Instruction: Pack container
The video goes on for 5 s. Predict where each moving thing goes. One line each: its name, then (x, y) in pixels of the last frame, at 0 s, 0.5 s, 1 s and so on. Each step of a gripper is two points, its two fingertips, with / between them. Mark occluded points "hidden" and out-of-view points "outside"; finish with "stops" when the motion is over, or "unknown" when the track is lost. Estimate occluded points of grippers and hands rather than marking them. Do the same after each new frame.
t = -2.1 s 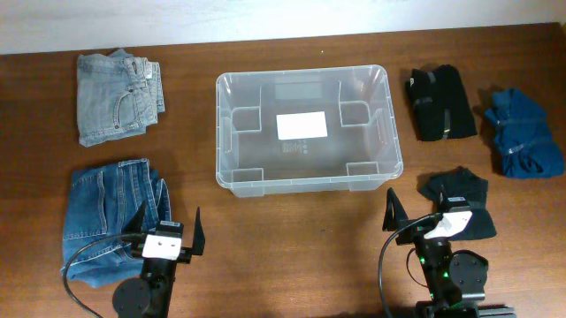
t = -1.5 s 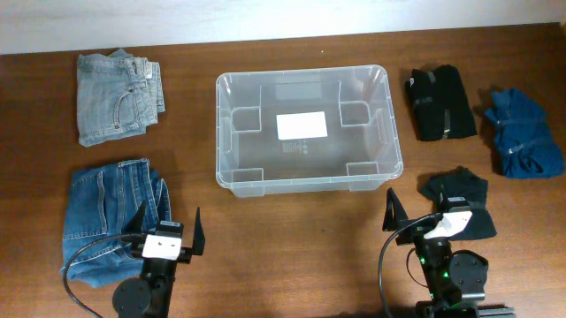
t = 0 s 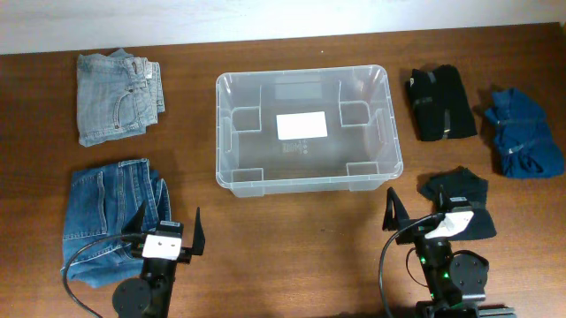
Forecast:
black taped clothing bundle: (441, 103) (441, 103) (441, 103) (441, 103) (441, 103) (441, 103) (441, 103) (441, 103) (440, 102) (444, 96) (441, 82)
robot's right gripper: (392, 188)/(436, 186) (385, 187)/(429, 171) (415, 164)/(468, 159) (479, 87)/(542, 97) (451, 100)/(500, 97) (429, 127)/(469, 118) (427, 115)/(465, 102) (422, 121)/(459, 109) (430, 113)/(450, 107) (444, 105)/(446, 105) (455, 67)/(457, 67)

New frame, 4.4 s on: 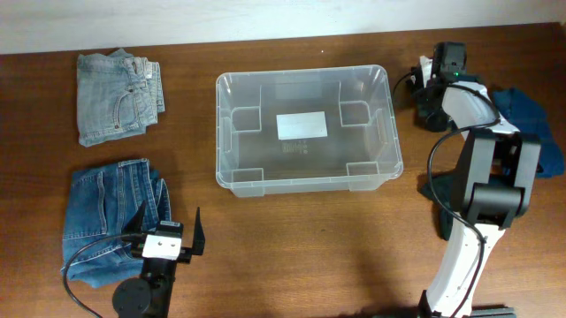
black taped clothing bundle: (440, 99) (444, 85) (383, 83) (295, 104) (272, 128) (266, 135) (262, 138) stops
robot's right gripper: (442, 107)/(444, 106) (456, 82)/(458, 82) (364, 72)/(366, 72) (272, 101)/(274, 101) (269, 122)/(271, 122) (261, 130)/(267, 131) (246, 129)/(276, 131) (244, 114)/(284, 111) (409, 73)/(461, 70) (499, 106)/(551, 109) (505, 141)/(552, 130)

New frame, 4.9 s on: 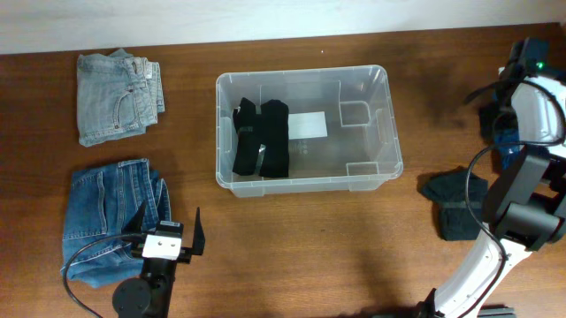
blue taped clothing bundle: (524, 135) (524, 135) (524, 135) (524, 135) (524, 137) (519, 134) (482, 90) (376, 83) (329, 114) (322, 127) (320, 133)
robot's right gripper: (504, 135)/(552, 128) (501, 159)/(545, 146) (502, 157)/(545, 142) (509, 152)/(552, 137) (519, 149)/(537, 144) (518, 145)/(524, 145) (478, 73)/(486, 74) (347, 74)/(355, 73) (316, 110)/(324, 109) (306, 125)/(314, 124) (308, 133)/(316, 132)

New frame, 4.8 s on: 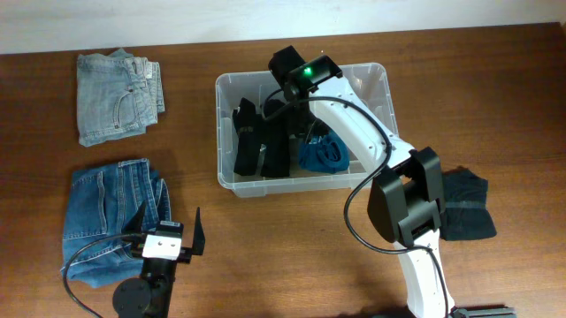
robot's right gripper: (309, 132)/(317, 131) (299, 135)/(319, 132) (292, 133)/(320, 130) (286, 126)/(298, 125) (283, 129)/(290, 128) (286, 134)/(293, 133) (299, 112)/(332, 105) (364, 82)/(418, 77) (491, 143)/(542, 173) (476, 195)/(477, 195) (473, 217)/(473, 217)

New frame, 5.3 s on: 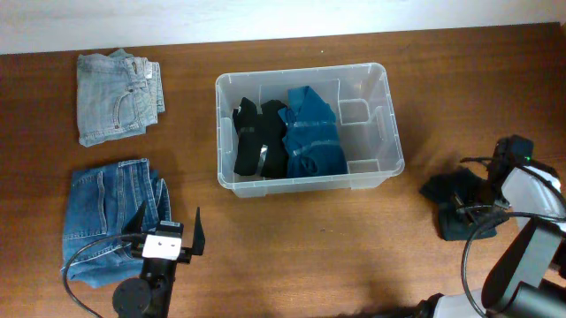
small dark grey clothing bundle: (461, 204) (467, 180) (468, 167) (469, 157) (470, 149) (471, 149) (471, 149) (472, 149) (473, 148) (474, 147) (477, 142)
robot's right gripper: (471, 218)/(471, 218) (475, 203)/(475, 203) (486, 159)/(486, 159) (496, 124)/(513, 134) (439, 139)/(483, 136) (450, 150)/(492, 141) (447, 151)/(488, 143) (445, 154)/(486, 146) (453, 152)/(493, 141) (465, 154)/(504, 146) (476, 159)/(490, 157)

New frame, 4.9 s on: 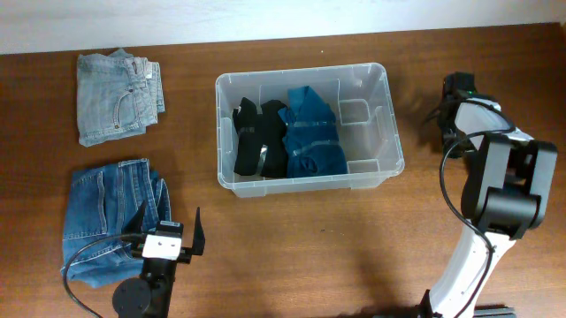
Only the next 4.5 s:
small dark grey clothing bundle: (476, 145) (479, 135) (494, 110) (443, 111) (386, 115) (356, 126) (350, 132) (347, 135) stops
robot's right gripper: (474, 158)/(493, 155) (481, 161)/(482, 161) (499, 105)/(500, 105) (408, 74)/(408, 74) (354, 86)/(354, 86) (351, 119)/(351, 119) (347, 123)/(361, 122) (343, 125)/(361, 123) (366, 80)/(417, 82) (479, 90)/(536, 111)

